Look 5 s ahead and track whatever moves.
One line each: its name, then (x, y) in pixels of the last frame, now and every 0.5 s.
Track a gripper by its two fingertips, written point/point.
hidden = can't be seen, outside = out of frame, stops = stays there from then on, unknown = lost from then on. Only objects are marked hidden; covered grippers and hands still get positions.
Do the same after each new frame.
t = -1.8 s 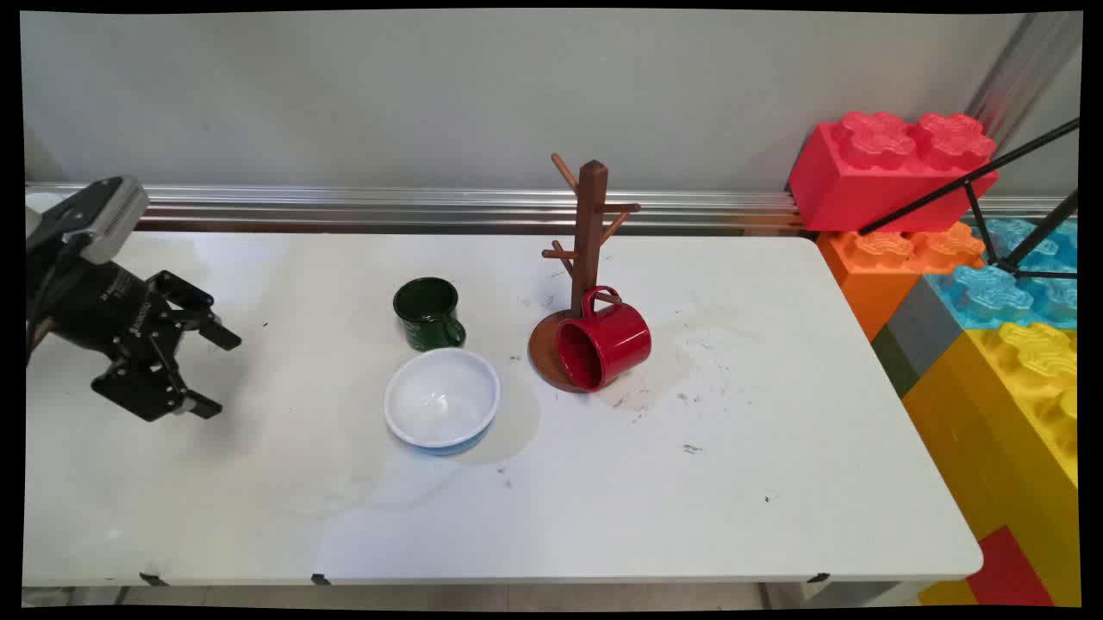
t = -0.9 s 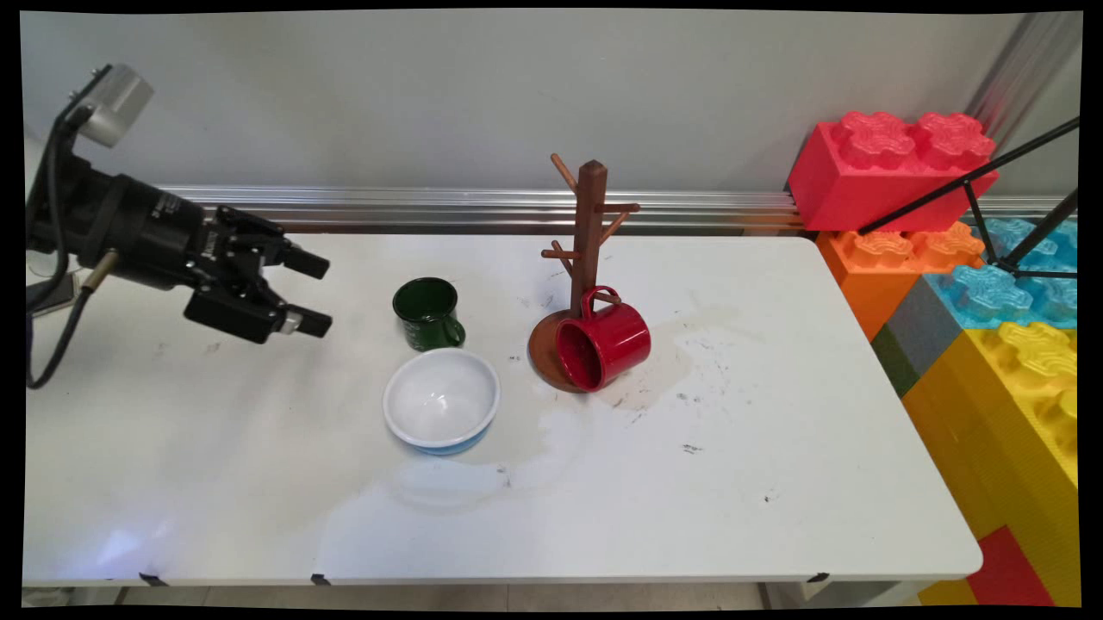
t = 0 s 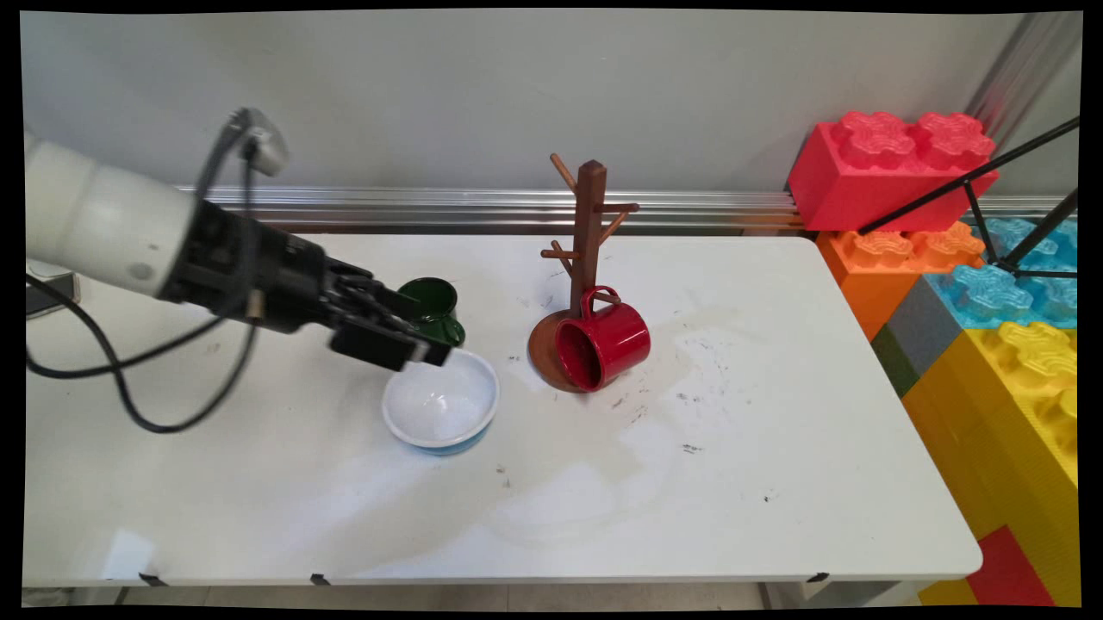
robot gripper: (446, 355)/(419, 310) (517, 360)/(472, 323) (569, 367)/(522, 336) (597, 370)/(547, 338) (625, 374)/(572, 340) (641, 374)/(586, 340) (649, 372)/(593, 338) (658, 370)/(599, 336) (632, 360)/(612, 344) (618, 357)/(609, 349) (619, 352)/(611, 345)

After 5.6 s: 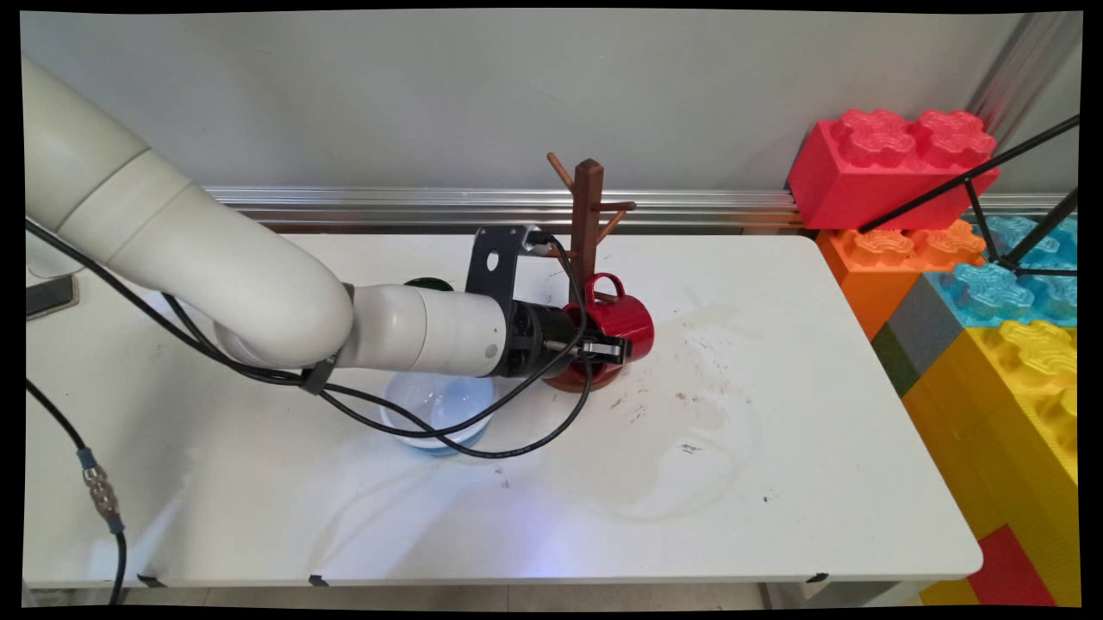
red mug: (608, 327) (627, 336) (644, 344) (651, 357) (641, 362) (615, 357) (601, 348) (589, 349) (579, 354) (573, 374) (563, 394)
robot gripper: (622, 346)/(614, 339) (641, 357)/(631, 349) (657, 369)/(647, 360) (664, 384)/(654, 375) (653, 393)/(644, 383) (627, 393)/(619, 383) (607, 387)/(600, 378) (589, 391)/(583, 383) (577, 399)/(572, 390) (569, 419)/(565, 409) (564, 436)/(560, 426)

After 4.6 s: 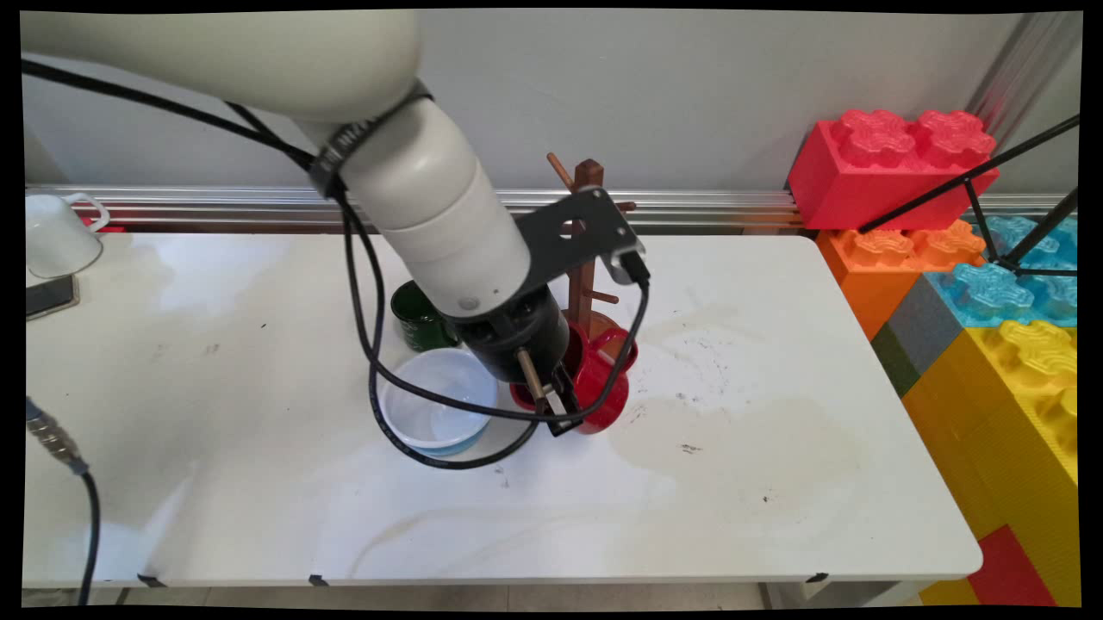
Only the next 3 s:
red mug: (572, 379) (560, 398) (548, 417) (543, 425) (543, 429) (549, 431) (557, 432)
robot gripper: (567, 424)/(564, 413) (563, 439)/(559, 429) (558, 455)/(555, 444) (557, 463)/(553, 452) (559, 469)/(556, 458) (563, 473)/(560, 461) (567, 475)/(564, 463)

